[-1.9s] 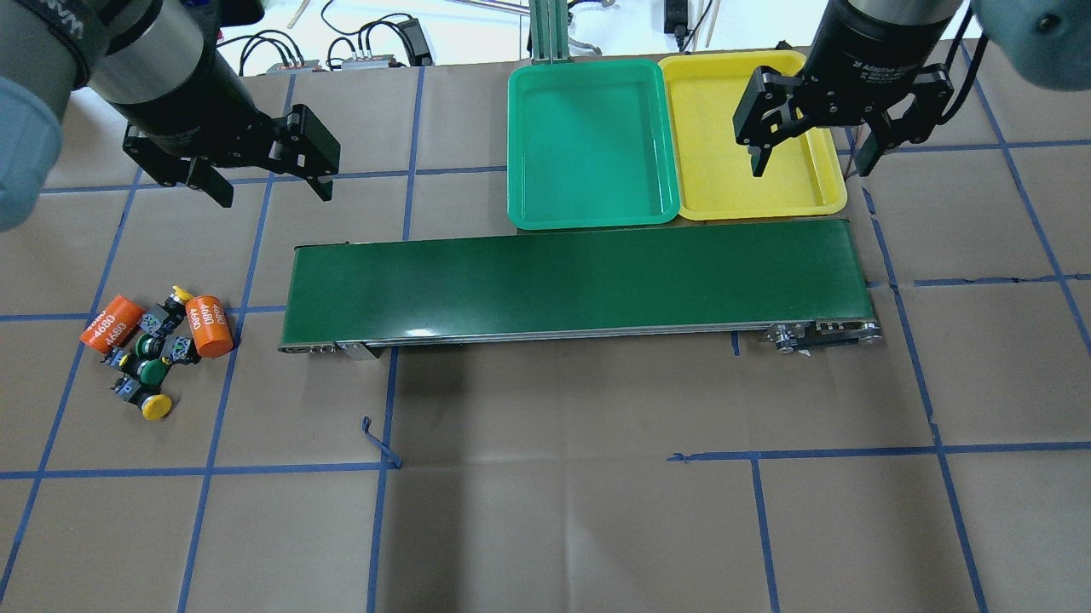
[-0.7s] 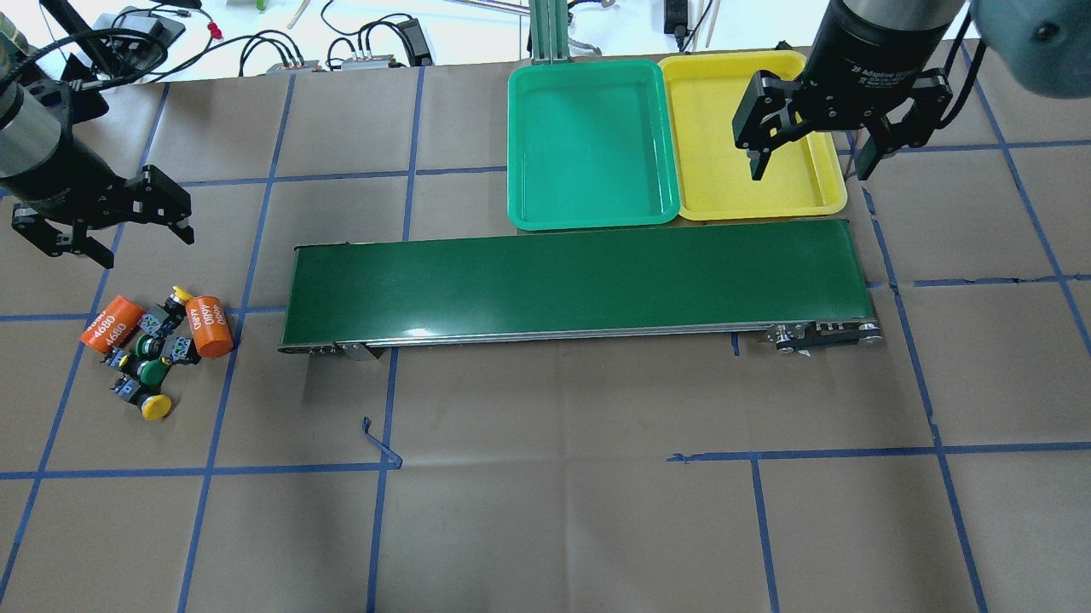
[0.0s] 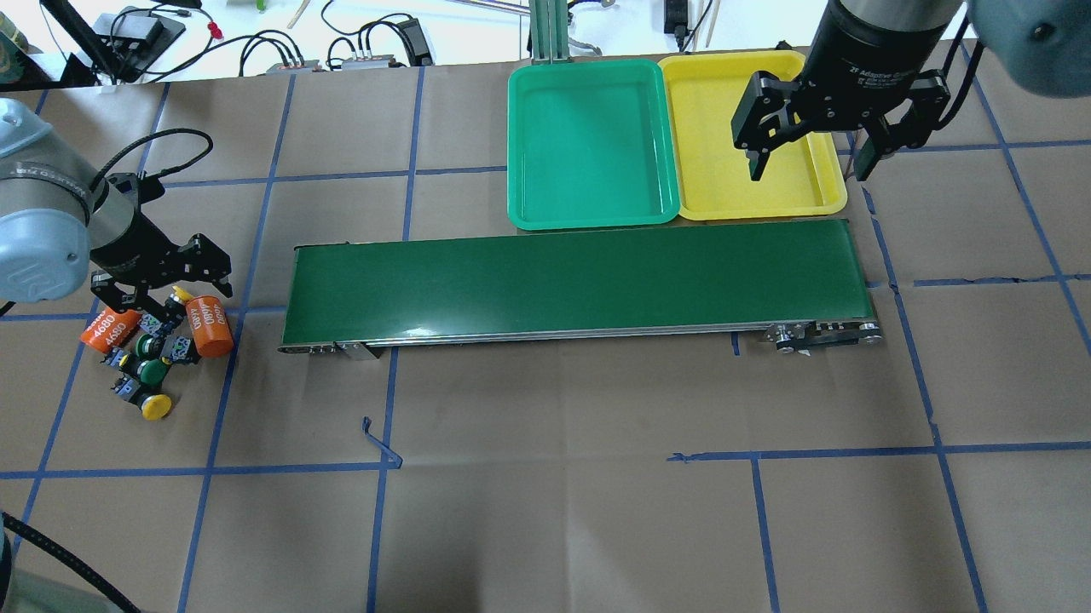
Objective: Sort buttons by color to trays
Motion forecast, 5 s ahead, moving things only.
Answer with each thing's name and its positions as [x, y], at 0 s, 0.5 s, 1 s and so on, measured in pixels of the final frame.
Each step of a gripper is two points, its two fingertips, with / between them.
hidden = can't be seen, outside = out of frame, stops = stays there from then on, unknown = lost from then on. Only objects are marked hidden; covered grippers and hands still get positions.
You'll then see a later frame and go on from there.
orange cylinder: [208, 325] [208, 325] [209, 325] [211, 322] [209, 310] [235, 289] [291, 259] [337, 246] [362, 257] [378, 267] [408, 276]
robot's left gripper: [165, 315]/[226, 293] [186, 337]/[239, 317] [197, 341]/[230, 330] [200, 338]/[233, 327] [198, 328]/[232, 318] [204, 286]/[239, 284] [269, 247]/[294, 264] [330, 236]/[335, 266] [351, 247]/[348, 277] [361, 251]/[357, 286] [336, 223]/[337, 277]
robot's right gripper: [757, 173]/[852, 175] [741, 178]/[835, 176] [706, 208]/[777, 170] [679, 241]/[705, 174] [659, 248]/[657, 178] [663, 258]/[660, 191] [688, 236]/[682, 170] [705, 239]/[700, 173] stops

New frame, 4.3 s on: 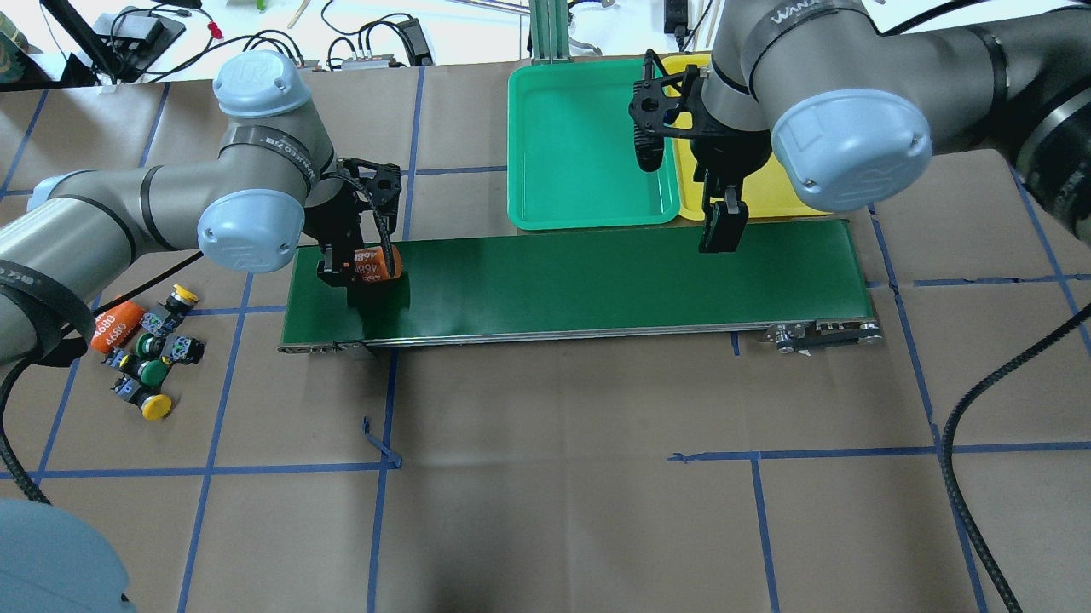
orange cylinder: [368, 264] [398, 273] [427, 280] [456, 284] [495, 283] [530, 280] [564, 278] [612, 276] [652, 275] [688, 273] [718, 271]
orange cylinder: [111, 324] [111, 324] [111, 324] [111, 324] [111, 324] [112, 324] [118, 307] [131, 272] [234, 235] [354, 244] [401, 269]
robot's left gripper: [358, 253]/[355, 284] [354, 230]/[351, 284] [256, 227]/[272, 276] [144, 256]/[174, 292] [87, 274]/[123, 299] [90, 303]/[124, 322] [112, 321]/[132, 331] [120, 278]/[139, 289] [242, 223]/[256, 243] [377, 234]/[384, 259] [413, 269]/[418, 295]

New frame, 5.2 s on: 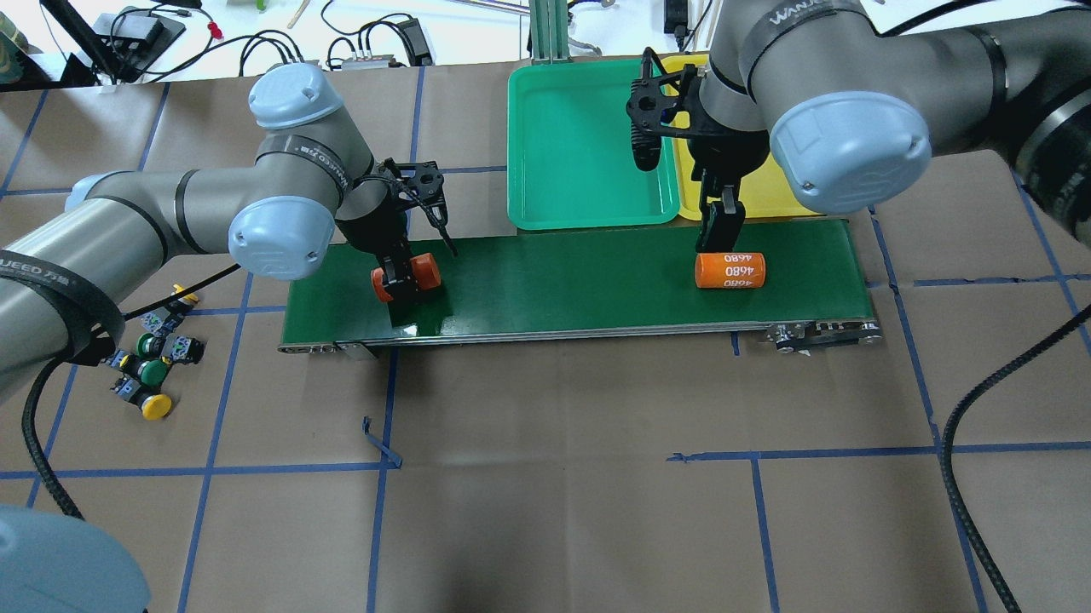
orange cylinder: [730, 271] [770, 268] [810, 266] [840, 264] [902, 282] [937, 296] [938, 304] [940, 316] [941, 325] stops
orange cylinder: [406, 278] [443, 278] [479, 279] [510, 279] [551, 278] [584, 277] [614, 275] [655, 273] [697, 271] [733, 268] [770, 267]
yellow push button: [169, 310] [169, 310] [169, 310] [169, 310] [169, 310] [170, 310] [169, 308] [194, 284] [276, 253] [355, 261] [383, 268]
robot's left gripper: [408, 270]/[414, 302] [355, 246]/[368, 295] [242, 243]/[261, 289] [139, 270]/[168, 304] [135, 277]/[169, 302] [148, 295]/[181, 317] [162, 305]/[177, 315] [173, 276]/[187, 289] [282, 238]/[291, 257] [363, 260]/[368, 282] [376, 265]/[379, 288]

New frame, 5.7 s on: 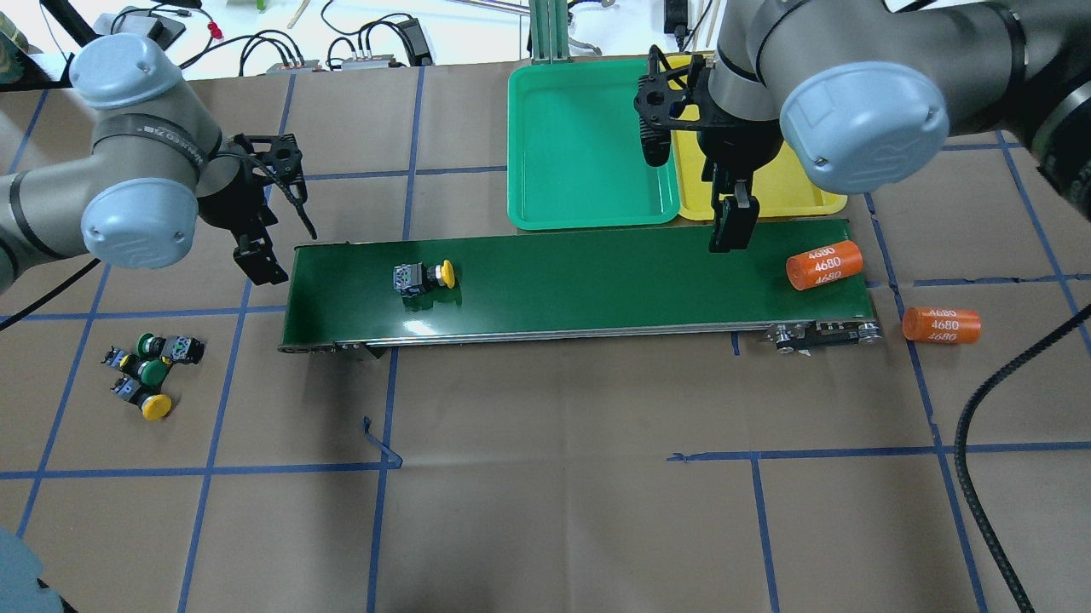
orange cylinder: [823, 264] [864, 266] [904, 269] hidden hidden hidden hidden [915, 250] stops
yellow push button: [423, 278] [451, 276] [480, 274] [521, 273] [562, 272] [594, 271] [647, 244] [706, 210] [746, 161] [755, 130] [760, 143]
green push button: [169, 349] [169, 349] [169, 349] [169, 348] [172, 339] [186, 293] [256, 282] [340, 278] [386, 278] [417, 277] [452, 275]
robot's left gripper: [270, 226]/[280, 279] [203, 261]/[203, 314] [177, 312]/[170, 363] [183, 325]/[173, 373] [181, 330]/[177, 354] [199, 279]/[196, 303] [307, 259]/[308, 282] [353, 261]/[354, 288] [288, 241]/[295, 287] [174, 270]/[177, 318] [129, 305]/[110, 352]
robot's right gripper: [716, 246]/[710, 182] [700, 257]/[695, 193] [605, 260]/[607, 198] [547, 271]/[544, 212] [566, 283]/[555, 227] [615, 293]/[605, 242] [652, 276]/[648, 253] [711, 228]/[709, 207] [769, 167]/[767, 147] [762, 138]/[761, 118] [766, 143]/[762, 92]

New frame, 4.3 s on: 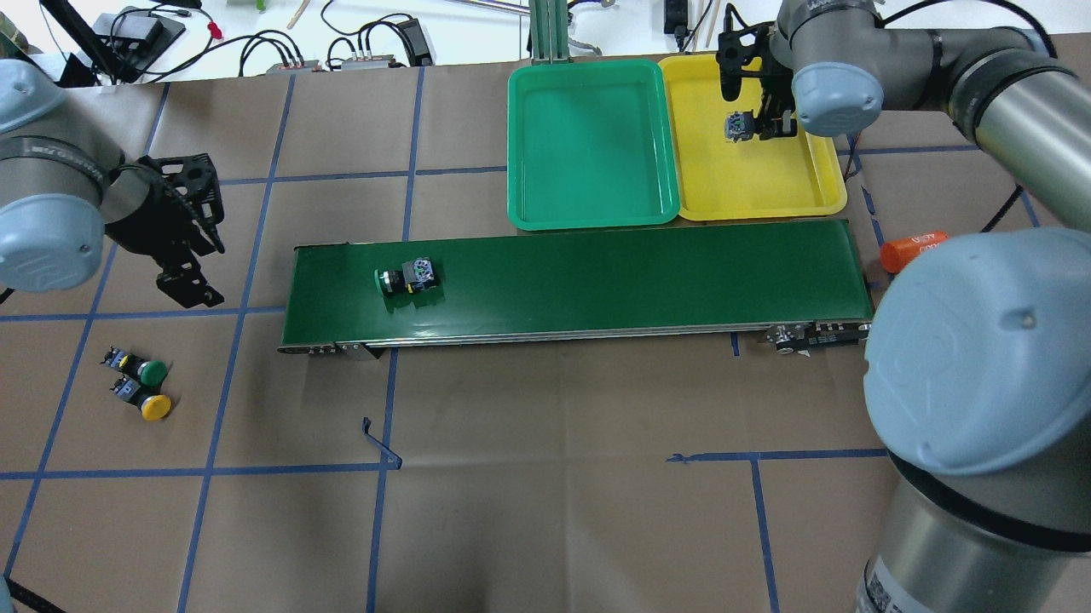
green push button: [406, 278] [440, 276] [476, 274] [511, 273] [545, 271] [575, 271] [613, 272] [634, 247] [649, 213] [664, 179] [630, 166]
green push button: [136, 366] [136, 366] [136, 366] [136, 366] [136, 366] [131, 354] [156, 315] [218, 299] [291, 290] [363, 282] [410, 278]
robot's left gripper: [205, 256]/[214, 303] [137, 294]/[124, 343] [124, 323]/[92, 367] [126, 334]/[92, 373] [133, 341]/[105, 376] [117, 343]/[105, 361] [131, 310]/[123, 329] [231, 273]/[228, 292] [317, 270]/[316, 289] [301, 251]/[300, 299] [223, 278]/[204, 331]
robot's right gripper: [767, 135]/[766, 117] [763, 146]/[760, 105] [765, 142]/[761, 89] [705, 192]/[697, 136] [622, 265]/[613, 208] [587, 271]/[576, 213] [616, 285]/[605, 229] [669, 277]/[662, 241] [694, 255]/[690, 229] [702, 198]/[700, 171] [652, 170]/[655, 147]

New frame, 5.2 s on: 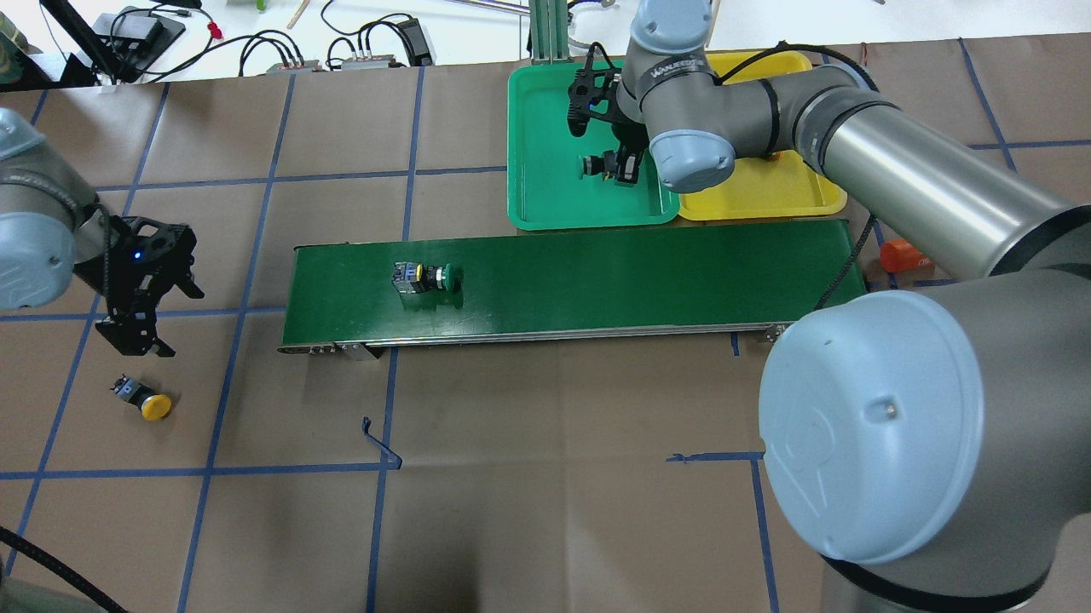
green push button: [605, 165] [590, 186] [590, 187] [590, 187] [590, 187] hidden hidden hidden [590, 187] stops
green push button: [423, 278] [456, 276] [487, 275] [530, 272] [566, 270] [599, 269] [618, 268] [654, 255] [678, 224] [644, 147] [612, 126]
yellow push button: [143, 398] [143, 398] [143, 398] [141, 391] [150, 351] [231, 279] [298, 265] [360, 279] [412, 286] [451, 286] [477, 284]
robot's left gripper: [193, 301]/[167, 355] [138, 354]/[96, 408] [145, 370]/[105, 419] [135, 383]/[121, 403] [125, 347]/[114, 367] [218, 275]/[215, 294] [319, 273]/[319, 291] [342, 263]/[343, 288] [306, 216]/[329, 263] [258, 224]/[319, 247] [240, 209]/[326, 202]
robot's right gripper: [625, 176]/[629, 153] [605, 171]/[616, 119] [641, 181]/[639, 125] [652, 234]/[640, 179] [599, 279]/[598, 222] [595, 299]/[594, 242] [623, 293]/[621, 238] [666, 271]/[664, 247] [676, 229]/[675, 209] [648, 145]/[648, 125] [604, 131]/[605, 105]

